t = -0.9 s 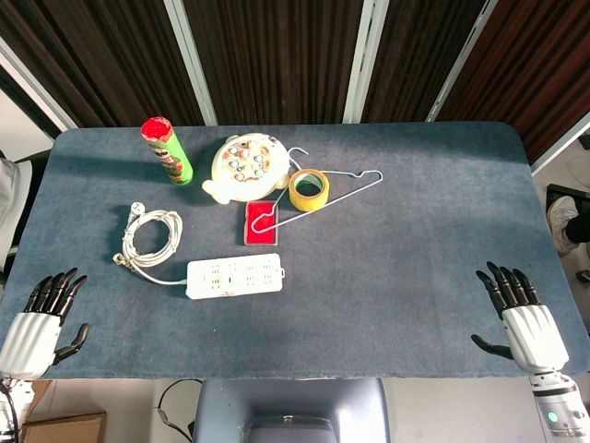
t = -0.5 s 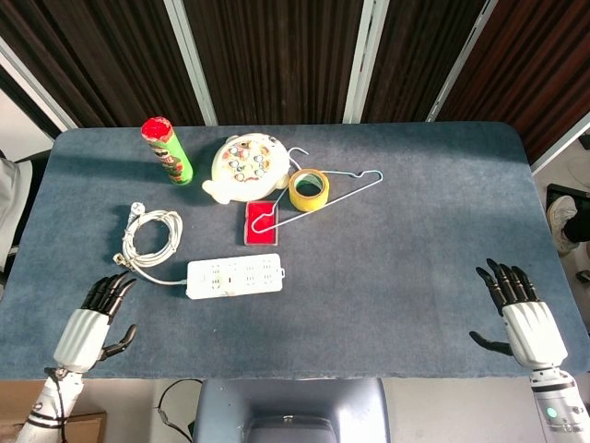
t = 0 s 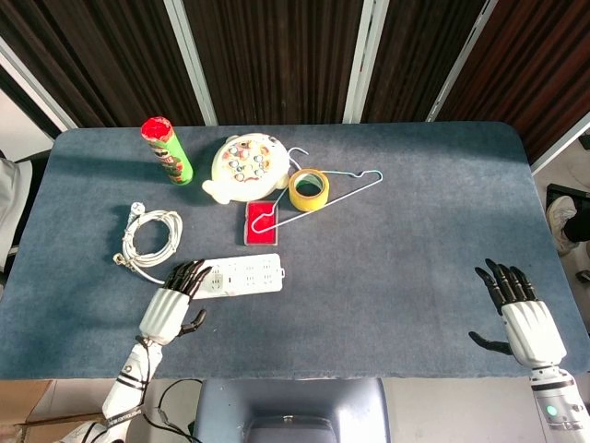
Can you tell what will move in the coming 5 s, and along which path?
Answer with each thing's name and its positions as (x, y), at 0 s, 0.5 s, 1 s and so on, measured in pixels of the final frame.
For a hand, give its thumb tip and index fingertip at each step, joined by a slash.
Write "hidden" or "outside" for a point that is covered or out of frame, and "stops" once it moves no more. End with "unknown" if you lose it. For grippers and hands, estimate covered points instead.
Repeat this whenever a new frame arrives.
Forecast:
white charger plug: (230, 283) (230, 283) (230, 283) (230, 282) (230, 282) (230, 280) (231, 282) (232, 282) (229, 279) (194, 273) (154, 297)
left robot hand: (203, 310)/(211, 268) (231, 304)/(242, 263) (236, 296)/(247, 256) (236, 294)/(246, 260) (236, 294)/(246, 268) (236, 292)/(244, 267) (237, 294)/(245, 268) (238, 294)/(246, 268) (235, 291)/(243, 264) (204, 285)/(206, 256) (163, 310)/(165, 277)
right robot hand: (469, 333)/(476, 268) (471, 334)/(477, 269) (473, 336)/(479, 269) (473, 336)/(478, 270) (419, 330)/(407, 276) (345, 320)/(320, 286) (314, 315)/(287, 287) (295, 314)/(266, 289) (298, 315)/(270, 290) (316, 300)/(289, 272) (357, 292)/(332, 258)

